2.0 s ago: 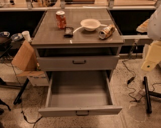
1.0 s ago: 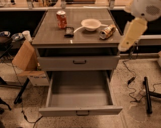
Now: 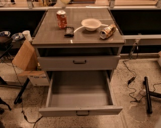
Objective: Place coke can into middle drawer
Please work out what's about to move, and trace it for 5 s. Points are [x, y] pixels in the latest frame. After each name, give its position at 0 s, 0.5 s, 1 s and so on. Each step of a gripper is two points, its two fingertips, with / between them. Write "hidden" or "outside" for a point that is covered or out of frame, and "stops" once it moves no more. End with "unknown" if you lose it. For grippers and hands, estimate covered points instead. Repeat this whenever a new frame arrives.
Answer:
robot gripper: [62, 7]/[58, 2] [58, 6]/[55, 1] [54, 6]/[51, 1] [50, 7]/[48, 2] [45, 9]/[46, 2] [42, 11]/[45, 4] [42, 15]/[46, 8] [47, 19]/[52, 11] [51, 21]/[58, 13] [51, 21]/[60, 13] [54, 19]/[62, 12]

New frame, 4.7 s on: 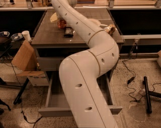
red coke can: [61, 20] [63, 17] [66, 15] [68, 14] [70, 16] [72, 22] [75, 27] [73, 38] [67, 51] [62, 62] [56, 69]
robot gripper: [51, 21]/[61, 13] [55, 18]/[63, 11] [58, 14]/[65, 9] [61, 13]/[66, 9] [63, 15]/[67, 10] [64, 21]/[69, 16] [66, 26]/[71, 21] [63, 38]/[68, 31] [58, 51]/[63, 44] [53, 63]/[58, 56] [48, 69]/[52, 63]

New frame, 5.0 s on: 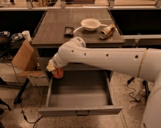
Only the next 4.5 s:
red coke can: [56, 69] [52, 75] [50, 82] [49, 88] [50, 92] [53, 95] [59, 94] [63, 93] [62, 92] [62, 90]
robot gripper: [48, 69]/[52, 63] [44, 75]/[49, 70] [42, 83]/[47, 77] [41, 89]/[47, 83] [42, 91]/[48, 86] [46, 93]/[51, 89] [53, 93]/[58, 89] [57, 92]/[62, 88] [56, 90]/[61, 86] [56, 89]/[61, 85]

